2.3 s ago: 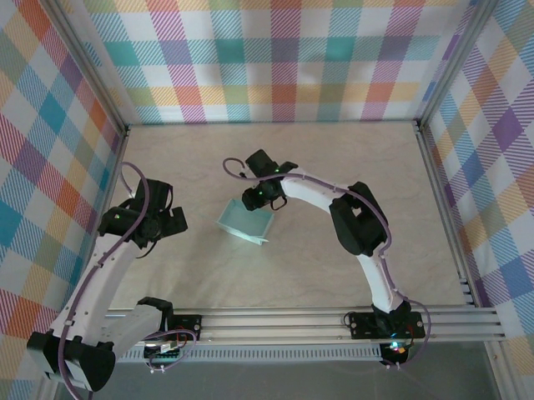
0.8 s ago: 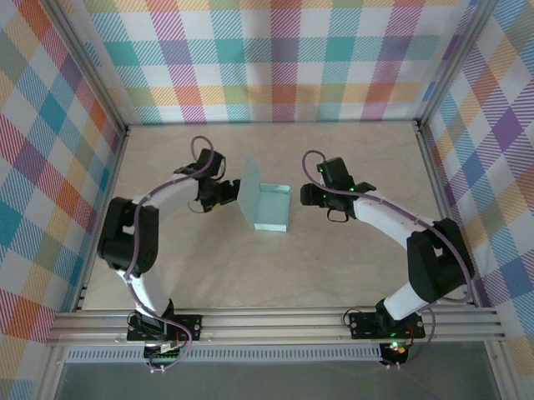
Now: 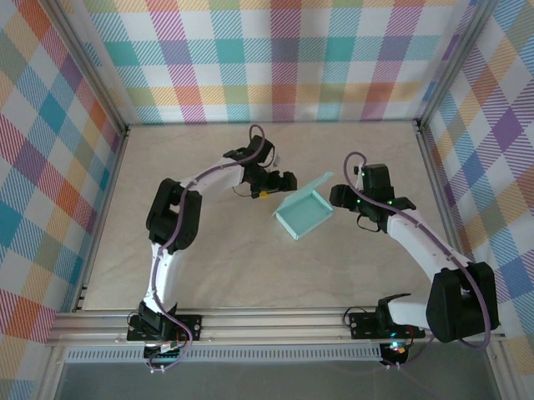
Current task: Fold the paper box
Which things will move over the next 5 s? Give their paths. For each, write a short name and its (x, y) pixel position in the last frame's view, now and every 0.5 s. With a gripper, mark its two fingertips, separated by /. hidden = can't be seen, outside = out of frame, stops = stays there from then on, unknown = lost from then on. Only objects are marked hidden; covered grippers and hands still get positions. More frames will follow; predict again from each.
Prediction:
light blue paper box: (303, 209) (300, 210) (293, 212) (290, 213) stops
robot's left gripper: (269, 194)/(292, 189) (221, 205)/(246, 195) (215, 214)/(241, 204) (207, 201)/(234, 193) (201, 193)/(230, 189) (205, 186)/(234, 187) (207, 188)/(236, 191) (210, 192)/(238, 196) (210, 195)/(238, 198) (212, 195)/(239, 199) (227, 187)/(248, 201)
robot's right gripper: (335, 194)/(353, 198) (339, 198)/(347, 203) (321, 217)/(326, 220) (330, 214)/(333, 215) (314, 225)/(317, 226) (322, 214)/(330, 215) (309, 223)/(315, 226) (307, 224)/(311, 227) (307, 225)/(311, 228) (307, 221)/(317, 226) (318, 200)/(333, 197)

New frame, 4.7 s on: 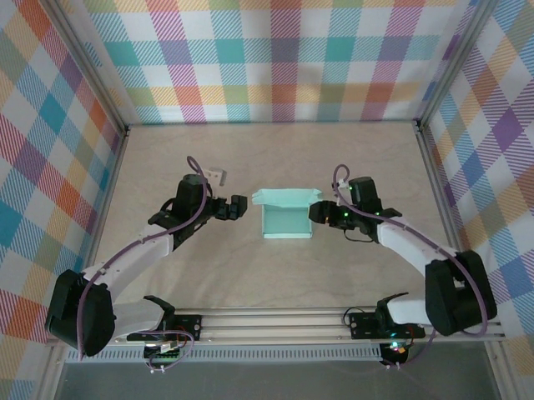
robot's left gripper: (216, 193)/(243, 198) (236, 191)/(249, 207) (243, 192)/(250, 207) (252, 193)/(254, 203) (259, 195)/(260, 203) (263, 197)/(265, 200) (263, 191)/(270, 200) (240, 167)/(263, 168) (246, 193)/(263, 182) (260, 201)/(275, 191) (268, 199)/(282, 188)
robot's right gripper: (309, 213)/(321, 216) (320, 194)/(336, 189) (318, 195)/(335, 188) (319, 198)/(336, 189) (318, 186)/(335, 184) (306, 181)/(321, 187) (305, 179)/(320, 186) (320, 176)/(334, 187) (316, 186)/(324, 195) (310, 188)/(318, 197) (308, 186)/(316, 195)

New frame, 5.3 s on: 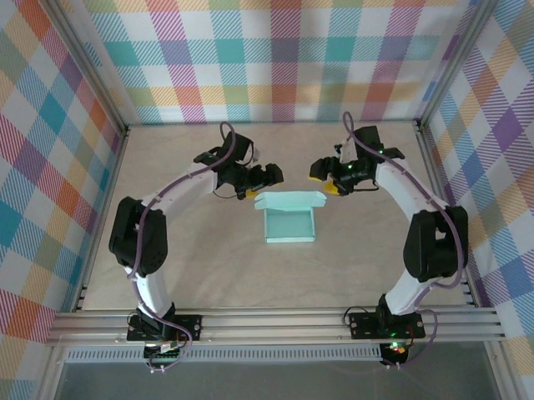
light blue paper box: (290, 217) (290, 217) (290, 217) (290, 216) (290, 215) (290, 215) (290, 215) (290, 215) (290, 214) (289, 209) (290, 201)
robot's left gripper: (258, 192)/(280, 182) (250, 182)/(274, 175) (250, 183)/(274, 175) (250, 183)/(274, 176) (250, 184)/(274, 177) (237, 169)/(260, 180) (249, 184)/(256, 199) (257, 193)/(261, 203) (261, 200)/(261, 200) (259, 194)/(259, 194) (264, 183)/(264, 183)
robot's right gripper: (309, 177)/(322, 187) (323, 194)/(334, 178) (323, 208)/(328, 198) (322, 206)/(324, 199) (323, 201)/(323, 201) (323, 201)/(323, 201) (323, 201)/(323, 201) (323, 201)/(323, 201) (322, 201)/(322, 201) (318, 201)/(318, 201) (319, 190)/(319, 190)

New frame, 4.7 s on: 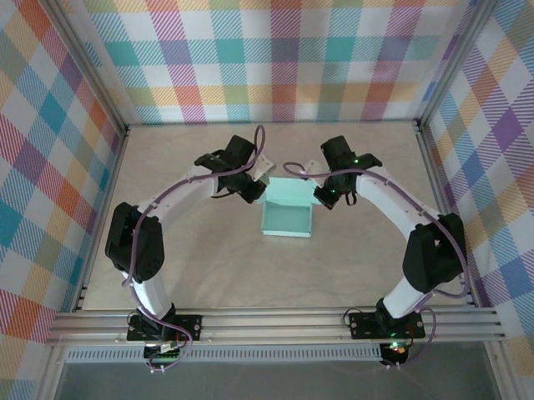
light blue paper box: (289, 207) (291, 197) (295, 194) (296, 194) (296, 197) (297, 200) (298, 200) (298, 204) (296, 210) stops
robot's left gripper: (261, 192)/(261, 192) (266, 183)/(266, 183) (270, 182)/(270, 182) (271, 185)/(271, 185) (272, 189)/(272, 189) (273, 191)/(273, 191) (272, 195)/(272, 195) (271, 195)/(272, 195) (270, 213)/(270, 213) (264, 213)/(279, 217) (259, 219)/(288, 233)
robot's right gripper: (319, 196)/(319, 196) (317, 190)/(318, 189) (318, 184)/(318, 184) (317, 186)/(317, 186) (317, 191)/(317, 191) (316, 193)/(317, 193) (314, 196)/(317, 196) (308, 191)/(330, 188) (308, 183)/(330, 186) (310, 196)/(328, 204) (306, 199)/(331, 207)

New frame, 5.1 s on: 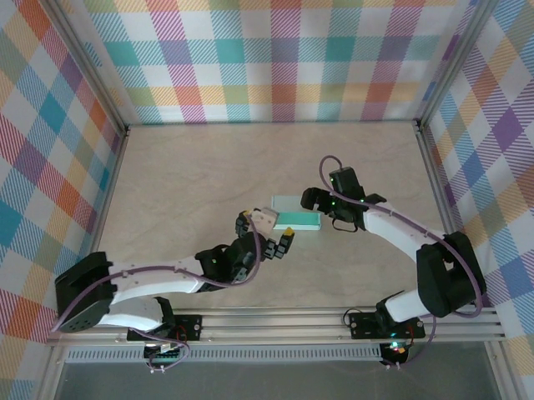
robot's left gripper: (257, 214)/(287, 228) (244, 185)/(276, 188) (245, 211)/(274, 213) (248, 217)/(276, 218) (249, 214)/(274, 212) (261, 213)/(273, 210) (263, 213)/(274, 210) (259, 212)/(270, 209) stops
robot's right gripper: (306, 200)/(332, 208) (311, 197)/(336, 204) (311, 211)/(334, 215) (313, 219)/(329, 222) (312, 208)/(331, 215) (311, 203)/(328, 211) (309, 204)/(327, 213) (305, 204)/(318, 214) (308, 202)/(321, 215) (310, 204)/(321, 217) (306, 201)/(311, 210)

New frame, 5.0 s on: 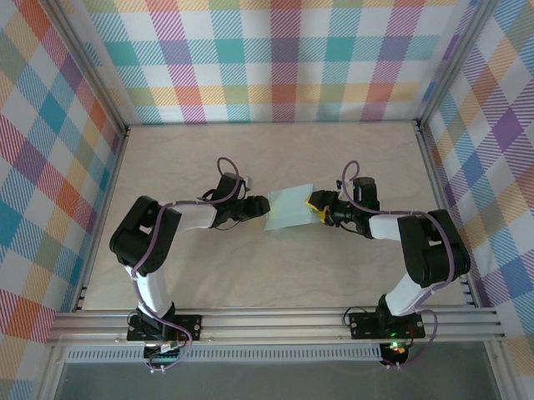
light blue paper box: (292, 208) (291, 208) (293, 200) (294, 192) (295, 185) (295, 186) (296, 187) (295, 189) (289, 192) (279, 210) (281, 225)
robot's left gripper: (257, 211)/(267, 207) (250, 211)/(264, 208) (240, 197)/(262, 207) (252, 198)/(272, 220) (262, 199)/(275, 216) (268, 192)/(279, 205) (270, 195)/(277, 203) (270, 197)/(276, 204) (266, 198)/(272, 208) (255, 214)/(261, 225) (257, 224)/(262, 236)
robot's right gripper: (306, 201)/(311, 210) (307, 202)/(311, 209) (308, 198)/(312, 206) (311, 189)/(314, 197) (313, 181)/(315, 190) (314, 182)/(315, 190) (314, 184)/(316, 192) (314, 183)/(316, 194) (319, 182)/(325, 200) (329, 191)/(340, 206) (321, 197)/(337, 202)

